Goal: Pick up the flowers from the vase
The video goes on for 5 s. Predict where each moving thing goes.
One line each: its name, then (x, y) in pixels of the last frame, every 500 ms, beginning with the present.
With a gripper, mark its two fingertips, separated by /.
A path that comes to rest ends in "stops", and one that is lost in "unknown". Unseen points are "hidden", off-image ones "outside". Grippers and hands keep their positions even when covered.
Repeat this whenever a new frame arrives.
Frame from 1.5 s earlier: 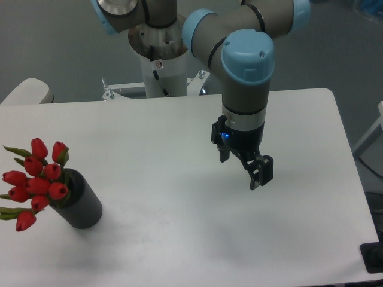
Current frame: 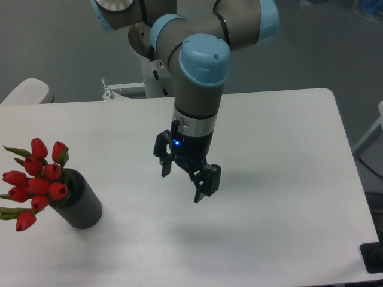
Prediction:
gripper: (197, 199)/(166, 176) (170, 197)/(137, 173) (141, 195)/(110, 168) (120, 191)/(93, 164) (82, 190)/(60, 159) (74, 197)/(54, 166) (65, 199)/(46, 167) (61, 197)/(47, 174) (57, 193)/(49, 179) (55, 191)/(48, 179) (55, 191)/(47, 180)

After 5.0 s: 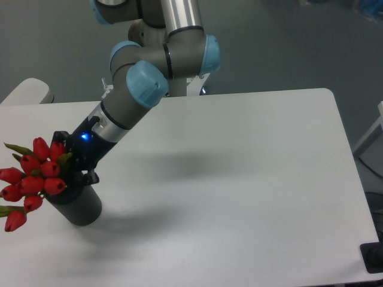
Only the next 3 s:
red tulip bouquet: (36, 181) (33, 171) (33, 157) (38, 147) (76, 146) (129, 154) (203, 179)
gripper: (55, 191)/(47, 180) (48, 182)/(40, 170) (46, 173)/(37, 161) (46, 167)/(36, 154) (65, 160)/(53, 147) (138, 177)/(124, 165) (212, 199)/(198, 189)

